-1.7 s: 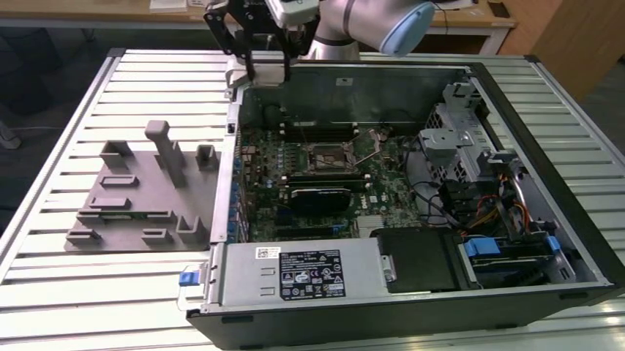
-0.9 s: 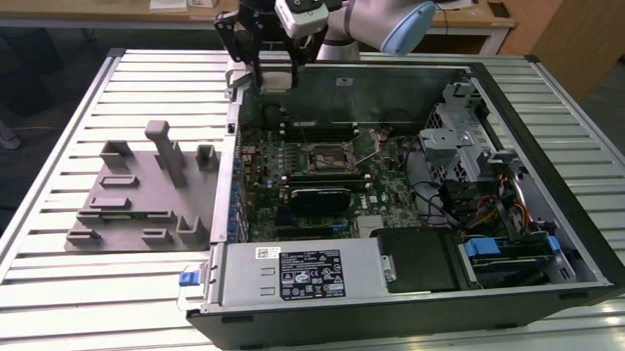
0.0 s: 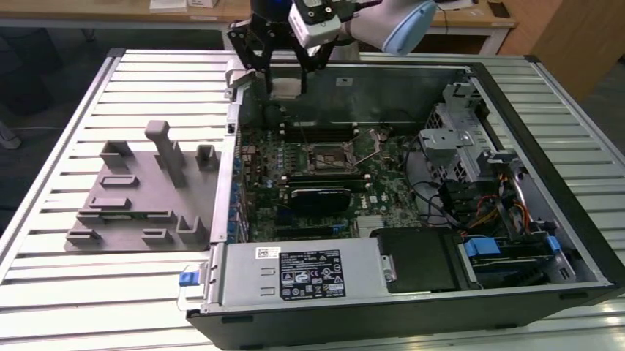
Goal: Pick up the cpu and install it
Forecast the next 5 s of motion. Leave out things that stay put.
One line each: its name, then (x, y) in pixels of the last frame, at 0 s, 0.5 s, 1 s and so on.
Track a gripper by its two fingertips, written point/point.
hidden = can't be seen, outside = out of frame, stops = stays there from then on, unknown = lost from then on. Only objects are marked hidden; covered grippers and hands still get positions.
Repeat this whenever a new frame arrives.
grey CPU block: (285, 89) (291, 92) (297, 95) (304, 98) (311, 101) (315, 103) (319, 105) (323, 106) (325, 109) (325, 112) (325, 115)
gripper: (302, 96)/(273, 95) (307, 99)/(278, 98) (312, 102)/(284, 101) (319, 104)/(290, 104) (325, 107)/(297, 107) (333, 110)/(305, 110) (338, 112)/(311, 112) (339, 113)/(312, 113) (339, 115)/(312, 114) (338, 118)/(312, 118) (338, 120)/(312, 120)

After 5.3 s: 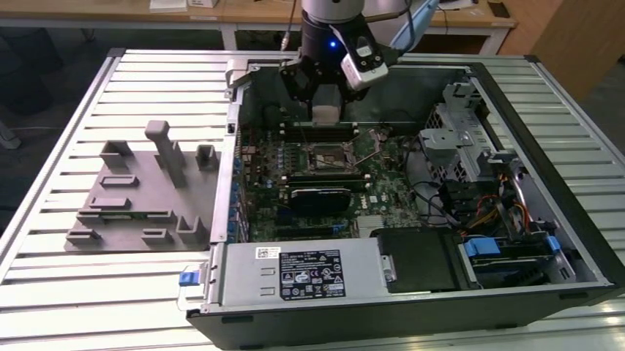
grey CPU block: (325, 116) (325, 119) (325, 122) (325, 124) (325, 127) (326, 129) stops
gripper: (338, 122)/(312, 121) (338, 123)/(312, 123) (338, 126)/(312, 126) (337, 128)/(311, 128) (337, 131)/(312, 131) (338, 134)/(313, 134) (340, 136)/(316, 136) stops

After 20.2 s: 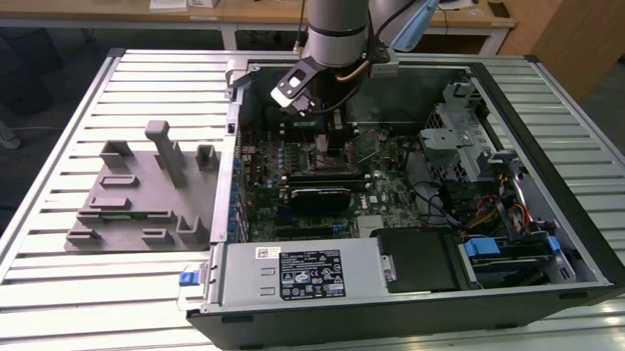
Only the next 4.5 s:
gripper: (332, 158)/(329, 141) (332, 161)/(329, 143) (332, 163)/(329, 145) (332, 165)/(329, 148) (332, 167)/(329, 150) stops

